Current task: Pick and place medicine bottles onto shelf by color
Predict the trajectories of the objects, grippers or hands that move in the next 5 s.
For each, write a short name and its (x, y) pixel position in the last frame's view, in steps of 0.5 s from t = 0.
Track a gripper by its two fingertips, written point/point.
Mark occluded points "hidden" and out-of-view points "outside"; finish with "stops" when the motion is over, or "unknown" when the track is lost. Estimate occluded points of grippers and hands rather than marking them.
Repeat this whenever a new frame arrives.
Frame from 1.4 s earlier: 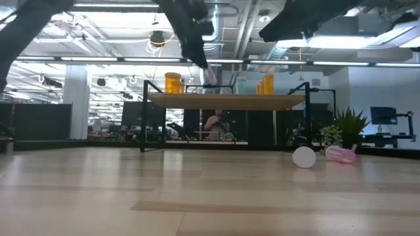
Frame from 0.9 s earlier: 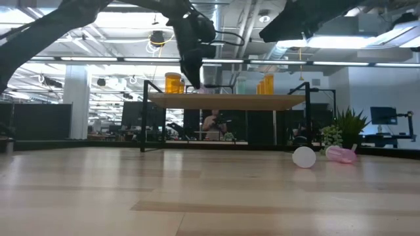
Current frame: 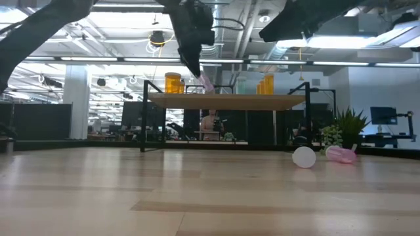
small translucent pink medicine bottle: (206, 82) (213, 54) (219, 26) (224, 4) (224, 5) (222, 2) (220, 0) (224, 0) hidden hidden hidden
robot's left gripper: (198, 78)/(198, 76) (203, 43)/(201, 39) (213, 9)/(207, 4) (214, 8)/(208, 2) (215, 8)/(209, 2) (217, 5)/outside (221, 1)/outside outside outside outside outside
robot's right gripper: (260, 36)/(264, 40) (255, 31)/(260, 37) (236, 18)/(240, 32) (222, 16)/(225, 33) (223, 8)/(224, 26) (224, 14)/(224, 22) (223, 10)/(224, 18) outside/(224, 6) (220, 0)/(221, 8) outside/(221, 5) outside/(221, 4)

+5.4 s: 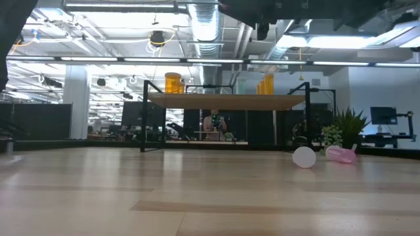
small translucent pink medicine bottle: hidden (209, 37) (200, 54) (203, 72) (211, 90) (213, 94) (213, 94) (213, 94) (213, 94) (212, 93) (207, 82)
robot's left gripper: outside (211, 24)/(209, 22) (199, 46)/(200, 44) (205, 67)/(206, 65) (207, 81)/(208, 79) (208, 82)/(207, 80) (209, 81)/(205, 81) (214, 92)/(209, 92) (213, 96)/(207, 96) (210, 96)/(208, 96) (207, 85)/(205, 83)
robot's right gripper: outside/(221, 7) (220, 29)/(223, 41) (220, 32)/(223, 44) (223, 47)/(226, 57) (224, 48)/(227, 58) (226, 48)/(229, 58) (246, 33)/(246, 44) (250, 28)/(250, 38) stops

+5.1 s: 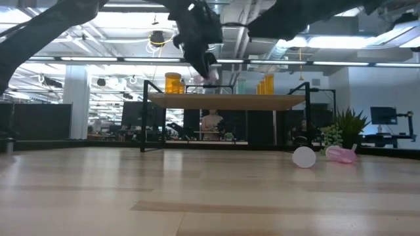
small translucent pink medicine bottle: (206, 79) (206, 63) (206, 51) (205, 52) (206, 51) (206, 51) (209, 50) (209, 50) (208, 52) (210, 49) (211, 45)
robot's left gripper: (207, 79)/(205, 78) (207, 52)/(205, 50) (208, 51)/(205, 49) (207, 53)/(204, 50) (207, 52)/(205, 49) (208, 51)/(205, 49) (212, 49)/(209, 47) (212, 49)/(209, 47) (211, 53)/(207, 50) (205, 55)/(201, 53) (206, 14)/(202, 9)
robot's right gripper: (249, 29)/(250, 36) (238, 26)/(241, 29) (218, 41)/(221, 43) (213, 45)/(217, 46) (215, 47)/(219, 48) (215, 45)/(219, 47) (215, 45)/(219, 47) (215, 45)/(218, 46) (215, 45)/(217, 46) (216, 46)/(218, 47) (217, 49)/(220, 50)

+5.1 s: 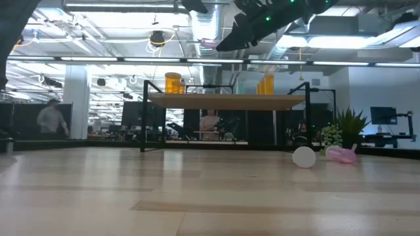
small translucent pink medicine bottle: (211, 45) (216, 43) (220, 42) (225, 41) (225, 39) (224, 39) (224, 40) (224, 38) (225, 49) (222, 63) (218, 76)
robot's left gripper: (206, 12)/(202, 7) (203, 6)/(199, 1) outside (195, 15)/(194, 14) (206, 21)/(204, 22) (216, 33)/(215, 34) (219, 38)/(218, 39) (217, 41)/(216, 42) (198, 14)/(196, 13) (194, 19)/(192, 16) (188, 31)/(187, 28)
robot's right gripper: (217, 49)/(220, 50) (225, 40)/(228, 41) (233, 42)/(235, 45) (232, 42)/(234, 44) (232, 40)/(234, 43) (231, 39)/(233, 42) (231, 39)/(233, 42) (228, 35)/(230, 39) (234, 44)/(236, 47) (222, 56)/(224, 60) (223, 72)/(225, 75)

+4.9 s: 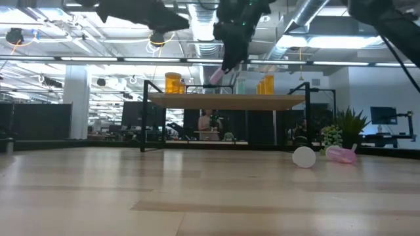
small translucent pink medicine bottle: (218, 75) (219, 79) (221, 71) (219, 50) (218, 47) (217, 45) (214, 42) (212, 39) (209, 36) stops
robot's left gripper: (189, 25)/(188, 22) (186, 43)/(185, 41) (202, 57)/(204, 56) (213, 53)/(214, 51) (213, 54)/(214, 53) (214, 53)/(214, 52) (215, 50)/(215, 49) (216, 44)/(217, 42) (210, 44)/(210, 42) stops
robot's right gripper: (223, 69)/(225, 72) (224, 75)/(226, 78) (228, 65)/(229, 69) (228, 43)/(228, 49) (225, 41)/(225, 46) (220, 39)/(220, 44) (212, 34)/(212, 41) (213, 35)/(213, 41) (212, 29)/(213, 37) (210, 28)/(210, 35) (210, 30)/(210, 34)

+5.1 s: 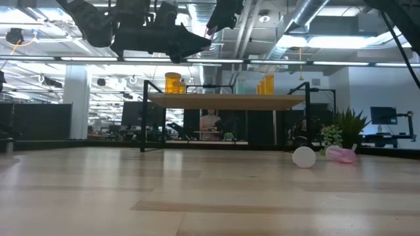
small translucent pink medicine bottle: (209, 36) (213, 46) (218, 55) (216, 70) (215, 84) (216, 90) stops
robot's left gripper: (210, 45)/(210, 43) (207, 54)/(210, 50) (184, 39)/(188, 36) (182, 37)/(185, 34) (182, 38)/(185, 34) (182, 38)/(186, 34) (182, 38)/(186, 34) (185, 42)/(188, 39) (185, 43)/(188, 39) (184, 46)/(188, 43) (185, 42)/(189, 38)
robot's right gripper: (210, 30)/(210, 35) (213, 33)/(213, 38) (218, 46)/(219, 49) (221, 64)/(223, 67) (213, 76)/(215, 79) (214, 85)/(216, 88) (213, 85)/(215, 88) (212, 84)/(215, 88) (228, 57)/(230, 63) (251, 3)/(248, 15) (305, 26)/(297, 38)

